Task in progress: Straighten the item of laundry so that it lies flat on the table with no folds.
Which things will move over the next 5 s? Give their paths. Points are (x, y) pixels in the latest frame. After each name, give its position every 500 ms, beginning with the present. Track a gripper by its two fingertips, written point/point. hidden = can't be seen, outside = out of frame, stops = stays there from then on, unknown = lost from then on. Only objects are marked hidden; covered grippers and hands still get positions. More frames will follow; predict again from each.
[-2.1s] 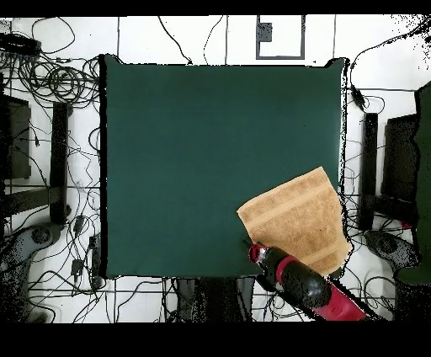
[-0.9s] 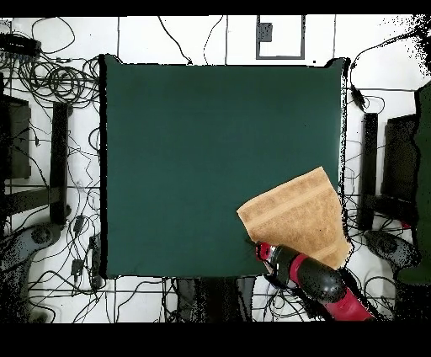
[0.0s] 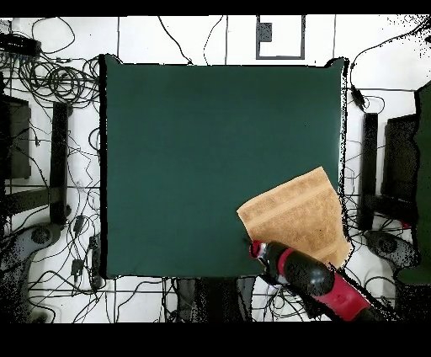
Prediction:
tan towel: (297, 226) (297, 226) (297, 226) (296, 225) (294, 221) (291, 217) (289, 216) stops
robot gripper: (243, 238)/(257, 240) (241, 237)/(256, 241) (240, 237)/(257, 240) (238, 235)/(255, 235) (234, 225)/(250, 225) (229, 214)/(245, 212) (227, 209)/(243, 208) (225, 204)/(240, 203) (216, 194)/(231, 194) (207, 184)/(223, 185) (209, 185)/(225, 184)

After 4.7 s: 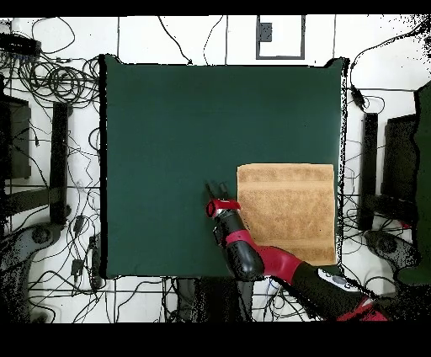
robot gripper: (206, 183)/(222, 183) (210, 186)/(226, 185) (219, 188)/(235, 187) (226, 191)/(243, 188) (229, 191)/(244, 187) (230, 187)/(241, 185) (227, 186)/(234, 186) (206, 201)/(214, 201) (207, 214)/(215, 212) (219, 217)/(226, 214) (226, 217)/(233, 215)

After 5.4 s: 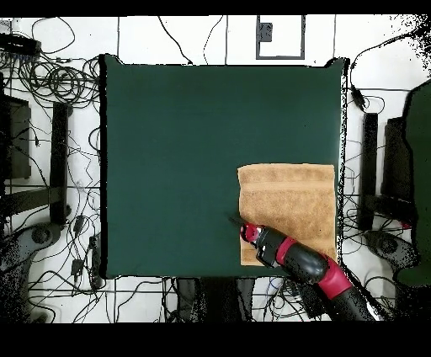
tan towel: (288, 214) (288, 214) (288, 214) (290, 214) (294, 215) (300, 215) (304, 216) stops
robot gripper: (228, 218)/(235, 216) (228, 218)/(235, 216) (225, 222)/(238, 217) (232, 224)/(249, 217) (247, 221)/(264, 215) (259, 220)/(274, 215) (264, 224)/(277, 219) (267, 227)/(278, 224) (272, 230)/(281, 228) (274, 232)/(282, 230) (275, 234)/(282, 233)

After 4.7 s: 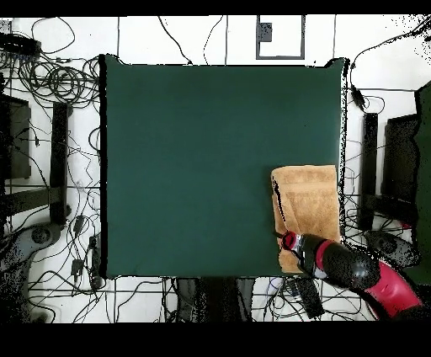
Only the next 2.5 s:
tan towel: (306, 218) (306, 218) (306, 218) (306, 218) (303, 218) (290, 218)
robot gripper: (275, 232)/(282, 231) (276, 235)/(282, 233) (276, 236)/(283, 236) (279, 241)/(285, 242) (291, 234)/(296, 235) (299, 228)/(304, 231)

